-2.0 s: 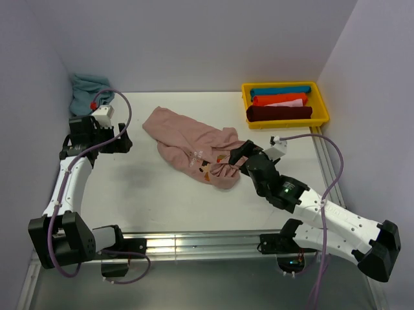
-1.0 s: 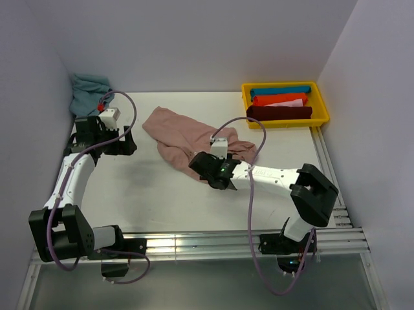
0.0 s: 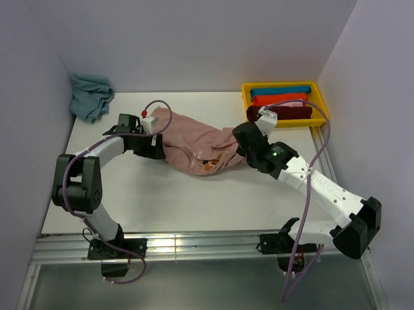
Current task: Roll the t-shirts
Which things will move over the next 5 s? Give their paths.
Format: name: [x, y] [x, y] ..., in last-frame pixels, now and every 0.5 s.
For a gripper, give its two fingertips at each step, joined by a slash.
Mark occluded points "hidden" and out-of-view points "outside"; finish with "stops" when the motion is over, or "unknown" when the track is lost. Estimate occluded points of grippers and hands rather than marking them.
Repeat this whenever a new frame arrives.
pink printed t-shirt: [195, 144] [201, 143] [211, 143] [212, 153] [212, 158] stops
robot's left gripper: [152, 154]/[165, 157] [168, 153]/[169, 153] [152, 127]/[152, 127] [154, 134]/[159, 135] [141, 137]/[153, 140] [141, 161]/[148, 162] [146, 158]/[154, 160] [149, 159]/[149, 159] [139, 154]/[139, 154] [135, 151]/[136, 151] [135, 151]/[135, 151]
robot's right gripper: [245, 144]/[245, 144] [262, 141]/[262, 141] [274, 131]/[274, 131] [269, 126]/[269, 126] [274, 135]/[276, 136] [273, 132]/[280, 136] [274, 138]/[280, 142] [268, 146]/[273, 149] [263, 155]/[270, 159] [260, 158]/[267, 162] [258, 148]/[266, 152]

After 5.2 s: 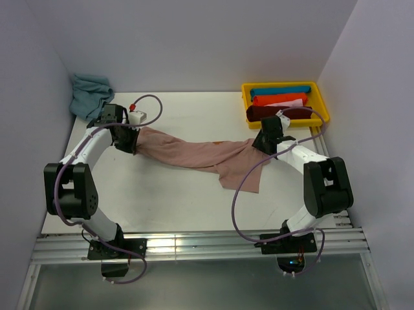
pink printed t-shirt: [210, 156] [210, 156] [210, 156] [210, 156] [210, 156] [210, 156] [210, 156] [213, 152] [218, 147] [200, 149] [210, 156]
robot's left gripper: [135, 152]/[135, 152] [135, 151]/[135, 151] [135, 150]/[135, 151] [135, 150]/[135, 151] [135, 150]/[136, 150] [136, 150]/[136, 150] [136, 148]/[136, 149] [135, 147]/[135, 147] [122, 123]/[122, 123] [91, 113]/[92, 113] [109, 102]/[110, 103]
robot's right gripper: [257, 144]/[264, 148] [258, 144]/[263, 146] [260, 143]/[266, 146] [258, 151]/[264, 155] [257, 147]/[264, 151] [256, 148]/[262, 151] [260, 149]/[260, 149] [278, 132]/[278, 132] [303, 123]/[303, 123] [323, 107]/[323, 107] [282, 72]/[282, 72]

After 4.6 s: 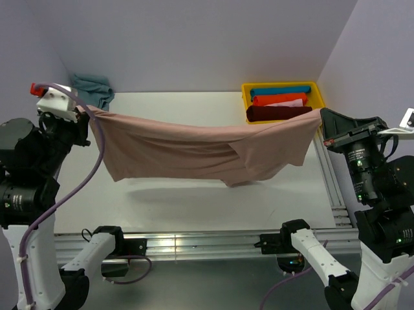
pink printed t-shirt: [197, 150] [210, 154] [194, 106] [185, 96] [188, 140] stops
robot's left gripper: [89, 111]/[90, 111] [112, 102]/[112, 102] [96, 52]/[96, 52] [103, 100]/[103, 100] [118, 166]/[118, 166] [115, 174]/[118, 174] [108, 177]/[117, 180] [109, 183]/[117, 185] stops
robot's right gripper: [323, 105]/[323, 105] [276, 71]/[276, 71] [241, 49]/[241, 49] [254, 95]/[254, 95] [247, 163]/[247, 163] [250, 167]/[252, 168] [251, 166]/[257, 170] [248, 184]/[253, 188] [241, 182]/[247, 185] [244, 183]/[244, 183] [242, 188]/[242, 188]

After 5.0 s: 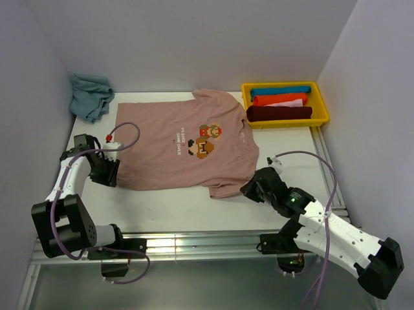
robot's left gripper: [110, 184]/[116, 185] [111, 184]/[116, 186] [111, 181]/[114, 182] [108, 177]/[114, 177] [107, 175]/[114, 175] [105, 180]/[112, 180] [109, 182]/[114, 181] [112, 182]/[112, 182] [107, 185]/[107, 185] [106, 193]/[110, 194] [98, 182]/[107, 183]
robot's right gripper: [242, 189]/[242, 189] [247, 197]/[247, 197] [255, 200]/[255, 200] [252, 200]/[252, 200] [250, 199]/[250, 199] [252, 201]/[252, 201] [252, 201]/[252, 201] [252, 201]/[252, 201] [254, 201]/[254, 201] stops

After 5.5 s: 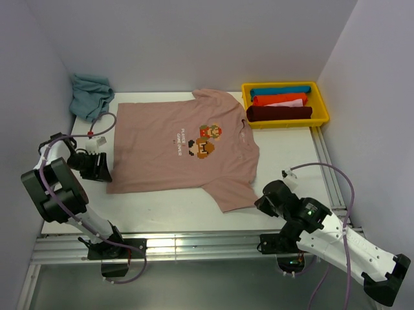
robot's left gripper: [104, 180]/[112, 180] [105, 193]/[115, 193] [100, 185]/[113, 186] [100, 186]/[113, 185] [103, 190]/[114, 188] [110, 186]/[110, 186] [108, 188]/[108, 188] [106, 188]/[112, 188] [109, 197]/[118, 196] [114, 195]/[117, 194] [115, 189]/[115, 189]
robot's right gripper: [256, 203]/[256, 203] [256, 204]/[256, 204] [256, 201]/[256, 201] [256, 199]/[256, 199] [256, 198]/[256, 198] [256, 195]/[256, 195] [260, 194]/[260, 194] [258, 190]/[258, 190] [255, 190]/[255, 190] [255, 192]/[255, 192] [255, 188]/[255, 188]

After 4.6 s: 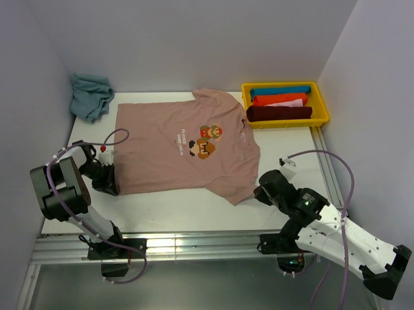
pink printed t-shirt: [188, 145] [188, 145] [188, 143] [187, 138] [186, 133] [186, 132] [186, 132] [186, 131] [185, 129] stops
robot's left gripper: [116, 194]/[117, 194] [114, 188]/[114, 188] [112, 183]/[112, 183] [110, 164]/[110, 164] [110, 147]/[110, 147] [117, 143]/[117, 143] [119, 141]/[119, 141] [116, 142]/[116, 142] [113, 135]/[113, 135] [114, 137]/[117, 136] [105, 142]/[114, 140]
robot's right gripper: [255, 191]/[255, 191] [255, 186]/[255, 186] [255, 176]/[255, 176] [252, 154]/[252, 154] [251, 135]/[251, 135] [244, 123]/[244, 123] [246, 123]/[246, 123] [248, 120]/[248, 120] [248, 109]/[248, 109] [242, 113]/[247, 115] [245, 126]/[254, 129]

